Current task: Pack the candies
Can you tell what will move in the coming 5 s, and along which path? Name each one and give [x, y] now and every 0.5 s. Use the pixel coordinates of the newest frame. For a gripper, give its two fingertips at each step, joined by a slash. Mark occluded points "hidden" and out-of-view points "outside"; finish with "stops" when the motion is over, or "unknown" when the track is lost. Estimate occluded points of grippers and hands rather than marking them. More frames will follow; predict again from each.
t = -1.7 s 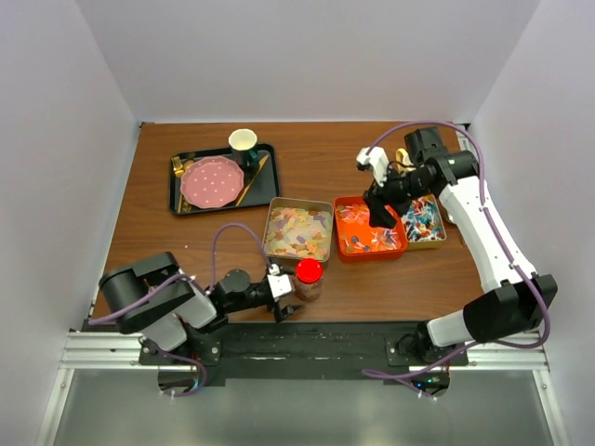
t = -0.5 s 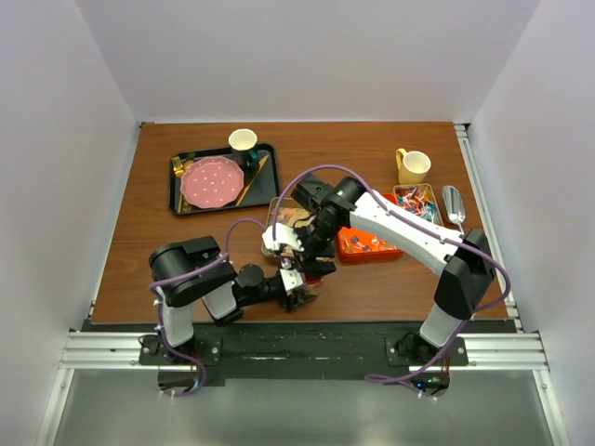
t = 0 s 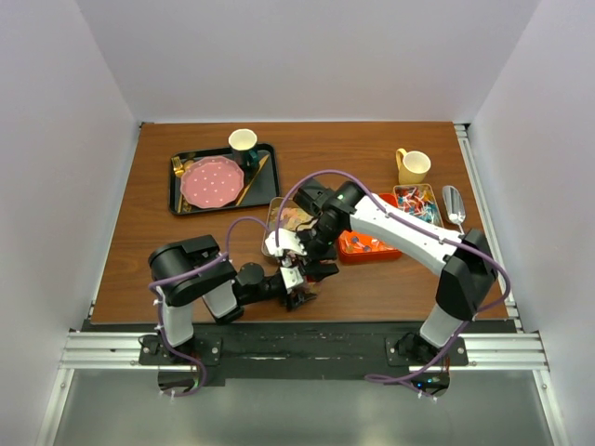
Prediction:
robot's right gripper: [316, 281]/[306, 260] [342, 293]/[332, 271] [321, 261]/[316, 236] [322, 276]/[312, 251] [339, 288]/[329, 263] [340, 277]/[336, 251] [314, 252]/[313, 243] [315, 256]/[315, 250] [312, 275]/[310, 268] [316, 269]/[315, 264] [335, 272]/[331, 247]

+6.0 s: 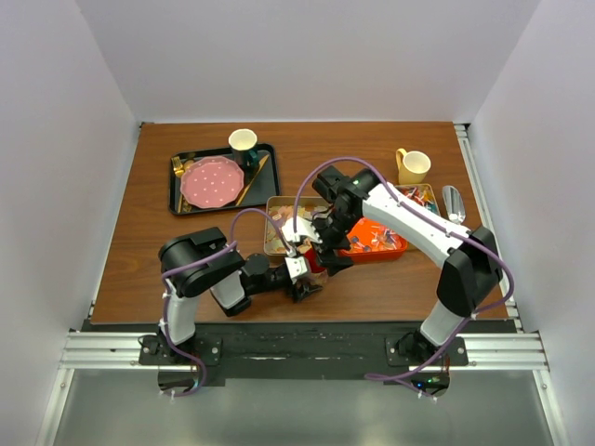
robot's right gripper: [329, 275]/[316, 250] [347, 287]/[335, 261] [325, 263]/[316, 237] [324, 273]/[314, 248] [331, 278]/[321, 252] [345, 285]/[337, 258] [323, 271]/[315, 246] [326, 277]/[317, 251] [345, 288]/[336, 261] [330, 261]/[323, 235] [324, 272]/[314, 249]

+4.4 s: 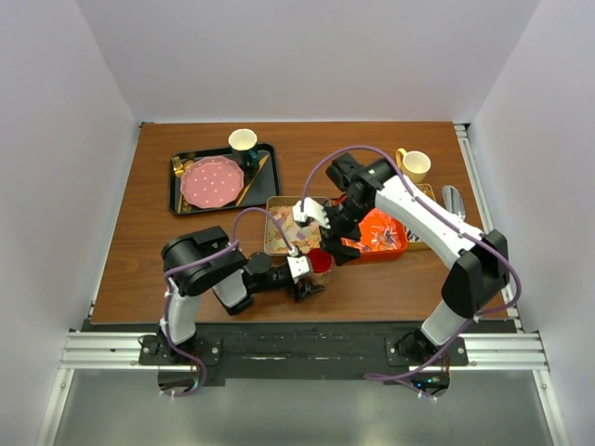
robot's right gripper: [336, 264]/[330, 238] [323, 270]/[313, 246] [332, 277]/[322, 251] [348, 289]/[338, 264] [327, 268]/[319, 242] [323, 273]/[315, 248] [339, 281]/[331, 255] [333, 263]/[326, 237] [320, 270]/[311, 246] [327, 275]/[318, 250] [336, 282]/[327, 257]

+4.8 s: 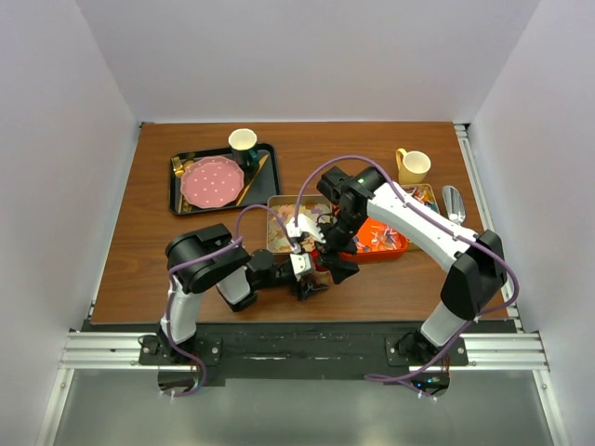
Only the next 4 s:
robot's left gripper: [321, 262]/[327, 285] [322, 262]/[328, 285] [322, 262]/[328, 285] [322, 262]/[328, 285] [322, 262]/[328, 285] [322, 262]/[328, 284] [322, 261]/[328, 289] [290, 249]/[301, 278] [207, 187]/[238, 197]
robot's right gripper: [335, 282]/[326, 257] [334, 272]/[326, 244] [329, 271]/[315, 243] [329, 273]/[316, 248] [327, 272]/[321, 251] [340, 283]/[338, 255] [345, 275]/[348, 247] [348, 239]/[364, 213] [413, 217]/[448, 213]

